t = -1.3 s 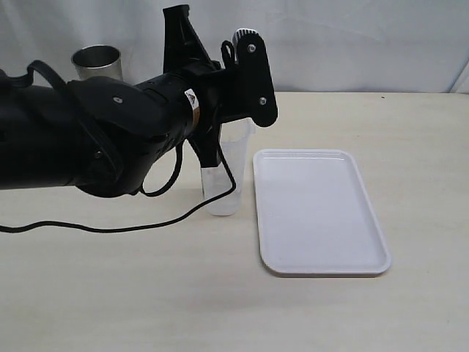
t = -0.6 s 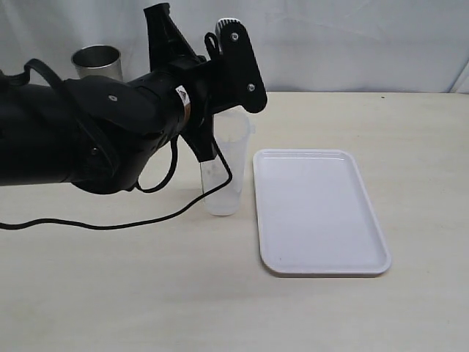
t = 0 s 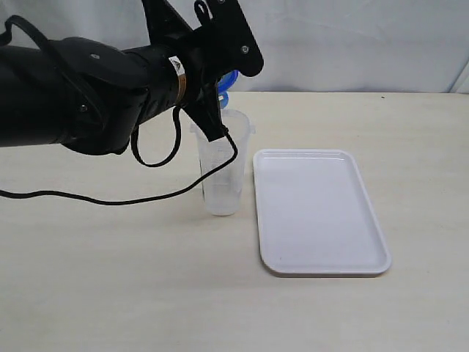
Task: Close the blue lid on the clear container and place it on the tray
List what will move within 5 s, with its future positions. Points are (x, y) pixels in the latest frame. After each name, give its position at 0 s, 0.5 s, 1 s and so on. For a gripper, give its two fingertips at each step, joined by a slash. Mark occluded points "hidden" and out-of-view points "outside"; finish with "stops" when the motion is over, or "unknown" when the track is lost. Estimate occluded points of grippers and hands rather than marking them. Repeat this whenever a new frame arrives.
blue lid: (210, 78) hidden hidden hidden (215, 124) stops
robot's left gripper: (215, 57)/(216, 59) (232, 70)/(232, 72) (240, 84)/(241, 86) (229, 112)/(229, 114) (234, 122)/(235, 123) (237, 131)/(237, 132) (235, 141)/(235, 142) (229, 139)/(229, 141) (236, 144)/(236, 145) (234, 146)/(234, 148) (232, 149)/(232, 151)

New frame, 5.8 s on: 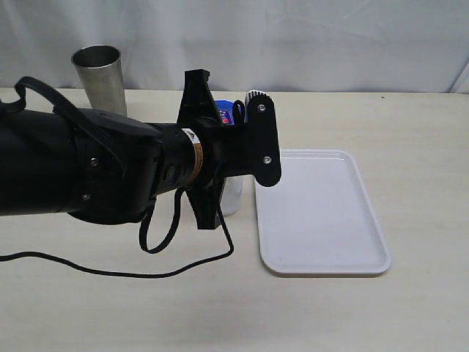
robot's left gripper: (233, 146)/(233, 148) (230, 142)/(230, 143) (230, 142)/(230, 143) (233, 145)/(233, 147) (232, 147)/(232, 149) (225, 133)/(227, 159) (208, 105)/(220, 151) (173, 118)/(174, 120) (142, 53)/(142, 53) (155, 122)/(155, 122) (159, 122)/(159, 122)

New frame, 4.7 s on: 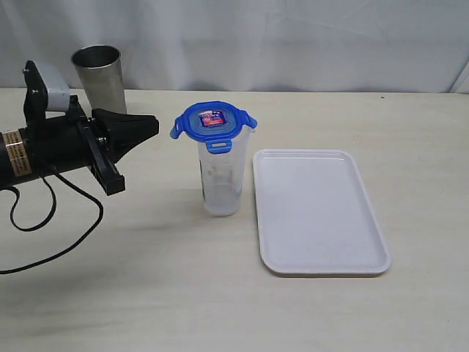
blue lid: (214, 124) (214, 124) (214, 124) (214, 124) (214, 124) (215, 124) (216, 124) (216, 124) (218, 124) (223, 126) (224, 127)
robot's left gripper: (159, 124)/(159, 124) (170, 128)/(170, 128) (170, 124)/(170, 124) (166, 121)/(166, 121) (166, 121)/(166, 121) (179, 121)/(179, 121) (180, 114)/(180, 114) (171, 118)/(171, 118) (174, 116)/(174, 116) (183, 119)/(183, 119) (170, 118)/(170, 118)
robot's right gripper: outside outside outside (366, 102)/(369, 102) (310, 122)/(312, 122) (291, 131)/(293, 131) (291, 130)/(293, 130) stops

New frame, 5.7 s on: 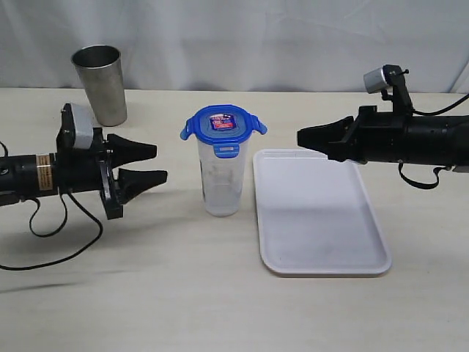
blue lid: (224, 127) (224, 127) (224, 127) (224, 127) (224, 127) (224, 127) (226, 130) (211, 130) (194, 138) (181, 154) (177, 155)
clear plastic container: (223, 166) (223, 166) (223, 166) (223, 166) (223, 166) (223, 166) (225, 169) (211, 170) (195, 180) (182, 197) (179, 196)
robot's left gripper: (159, 153)/(167, 175) (193, 150)/(213, 196) (223, 149)/(240, 196) (233, 146)/(251, 193) (236, 147)/(253, 195) (231, 155)/(249, 200) (232, 163)/(246, 195) (233, 165)/(246, 197) (204, 171)/(215, 202) (192, 190)/(204, 226) (189, 185)/(203, 220)
robot's right gripper: (302, 133)/(303, 132) (302, 133)/(303, 132) (301, 134)/(303, 133) (301, 135)/(303, 134) (301, 136)/(303, 135) (301, 136)/(302, 136) (301, 136)/(302, 136) (301, 136)/(302, 136) (297, 139)/(298, 138) (276, 124)/(293, 121) (256, 109)/(280, 107)

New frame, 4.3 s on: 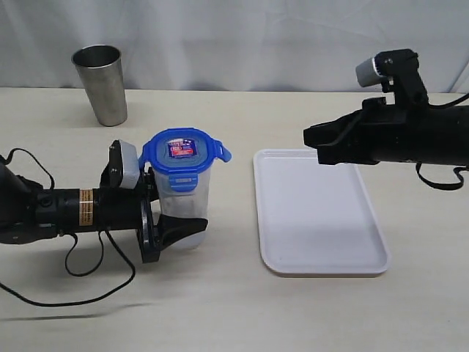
blue lid: (182, 153) (178, 155) (175, 156) (173, 156) (171, 156) (164, 153) (159, 151) (160, 153) (174, 165) (177, 170) (177, 173)
clear plastic container: (183, 197) (180, 196) (178, 196) (177, 196) (176, 196) (170, 193) (167, 191) (168, 193) (177, 204) (180, 209) (179, 210)
robot's left gripper: (197, 188)/(208, 223) (189, 186)/(203, 220) (189, 185)/(203, 220) (188, 185)/(203, 219) (188, 185)/(203, 219) (185, 183)/(200, 216) (183, 182)/(198, 214) (183, 183)/(198, 215) (196, 188)/(205, 225) (202, 199)/(207, 238) (202, 199)/(207, 238)
robot's right gripper: (306, 131)/(311, 130) (247, 108)/(270, 105) (200, 113)/(224, 113) (199, 133)/(225, 132) (188, 140)/(214, 141) (177, 148)/(200, 150) (167, 147)/(188, 150) (167, 143)/(187, 146) (177, 139)/(204, 132) (179, 145)/(201, 126) (182, 187)/(189, 152)

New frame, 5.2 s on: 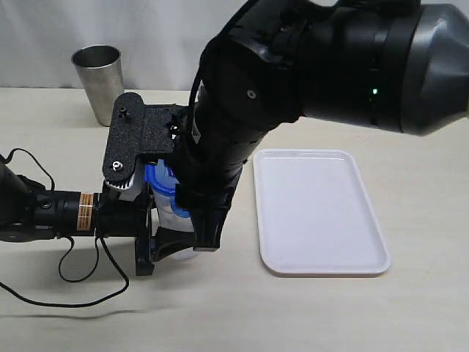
blue lid: (177, 174) (174, 169) (174, 169) (173, 169) (185, 187) (197, 214) (191, 223) (191, 225) (203, 211) (230, 187) (231, 186)
clear plastic container: (178, 210) (177, 207) (176, 206) (176, 206) (183, 213) (192, 226) (188, 232) (188, 233) (194, 224) (210, 209) (211, 208)
robot's left gripper: (202, 199)/(207, 238) (199, 196)/(206, 233) (196, 192)/(205, 227) (196, 190)/(205, 225) (205, 196)/(207, 240) (223, 214)/(218, 263) (224, 218)/(217, 267) (224, 221)/(216, 272) (221, 208)/(220, 253) (220, 206)/(221, 249) (220, 203)/(221, 246)
robot's right gripper: (194, 197)/(198, 162) (185, 199)/(187, 164) (181, 195)/(181, 163) (180, 193)/(184, 157) (191, 193)/(208, 153) (205, 192)/(218, 160) (196, 205)/(207, 182) (195, 223)/(207, 203) (222, 176)/(236, 157) (213, 133)/(235, 121) (206, 155)/(232, 145)

